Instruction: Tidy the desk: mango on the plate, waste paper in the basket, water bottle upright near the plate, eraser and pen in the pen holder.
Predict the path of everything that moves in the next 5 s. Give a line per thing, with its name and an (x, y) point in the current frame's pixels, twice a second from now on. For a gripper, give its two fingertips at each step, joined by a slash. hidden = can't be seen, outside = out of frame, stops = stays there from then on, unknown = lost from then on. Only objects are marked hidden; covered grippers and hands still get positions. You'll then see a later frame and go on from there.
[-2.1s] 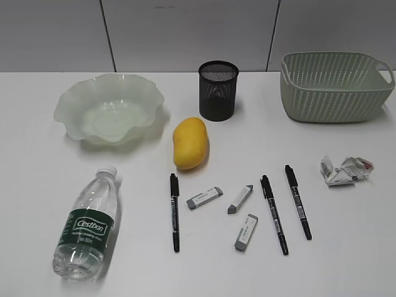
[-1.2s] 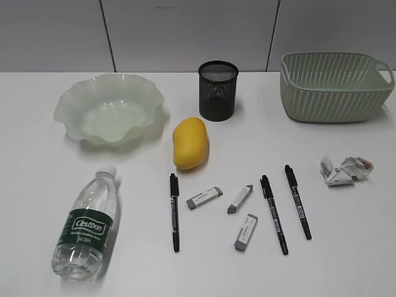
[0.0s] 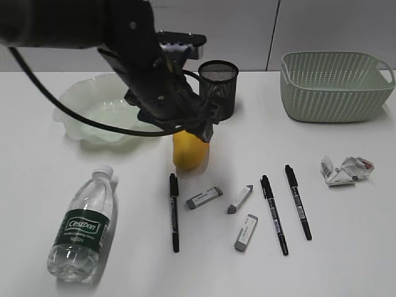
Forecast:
yellow mango: (190, 143) (190, 143) (188, 144) (187, 78) (123, 88) (121, 110) stops
robot's left gripper: (175, 128)/(205, 135) (171, 131)/(205, 136) (174, 144)/(207, 149) (173, 78)/(205, 80) (115, 95)/(142, 95) (102, 112)/(134, 116) (78, 52)/(107, 56) outside outside stops

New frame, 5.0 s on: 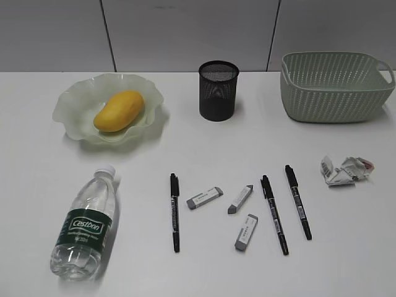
crumpled waste paper: (346, 171) (346, 171) (347, 171) (347, 171) (343, 160) (341, 115) (340, 70) (325, 87) hidden hidden hidden
robot's right gripper: outside outside (365, 163)/(394, 157) (372, 146)/(372, 145) (361, 133)/(390, 131) (340, 181)/(351, 180) (375, 63)/(376, 63) (319, 70)/(341, 69) (382, 63)/outside outside outside

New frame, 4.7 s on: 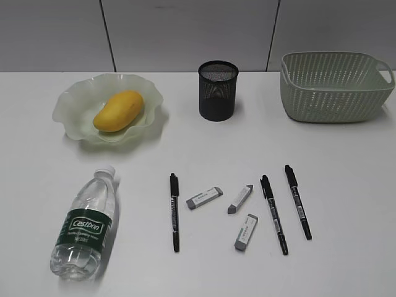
clear water bottle with green label: (84, 225) (84, 225) (84, 225) (84, 225) (84, 225) (81, 208) (75, 180) (71, 156) (75, 153) stops
robot's left gripper: outside outside outside/(12, 175) (63, 188)/(104, 193) (83, 192)/(122, 192) (84, 174)/(107, 177) (53, 114)/(75, 122) (59, 125)/(79, 131) (48, 110)/(83, 121) outside outside

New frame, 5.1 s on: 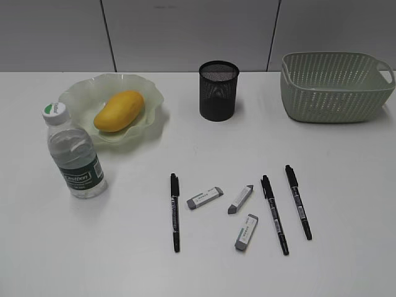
black marker pen: (298, 202) (298, 202) (294, 187) (284, 151) (269, 76) (230, 34) (215, 73) (215, 83) stops
robot's left gripper: outside outside outside outside outside outside outside outside outside outside (129, 163)/(156, 168)
robot's right gripper: outside outside (301, 182)/(323, 181) (291, 181)/(303, 180) (264, 59)/(271, 58) (221, 11)/(228, 10) (212, 62)/(230, 57) (276, 15)/(310, 6) outside stops

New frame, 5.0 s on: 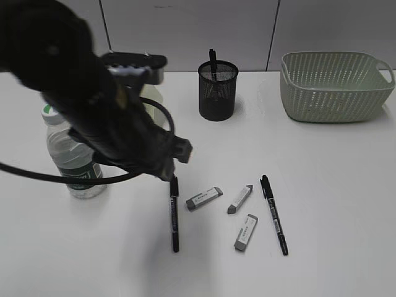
black marker pen: (174, 212) (175, 210) (190, 155) (206, 99) (213, 65) (213, 54) (213, 42) (214, 77) (219, 84) stops
robot's left gripper: (137, 166)/(165, 172) (161, 180)/(189, 181) (163, 189)/(182, 190) (178, 153)/(184, 153) (210, 15)/(215, 15) outside (212, 12)/(217, 13) (206, 13)/(222, 17) outside (43, 90)/(62, 96) outside

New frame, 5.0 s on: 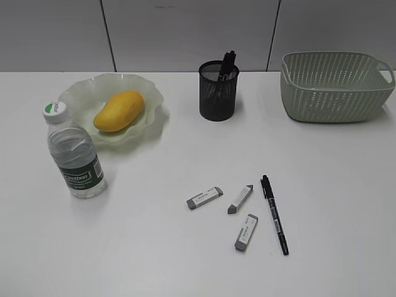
black marker pen: (275, 215) (275, 215) (275, 215) (277, 214) (265, 186) (244, 142) (224, 99) (215, 82) stops
robot's right gripper: outside (387, 143)/outside (282, 182)/(307, 179) (264, 203)/(283, 199) (261, 115)/(268, 113) (223, 3)/(230, 2) (215, 37)/(222, 35) (214, 36)/(239, 28) (361, 132)/(391, 120) outside outside

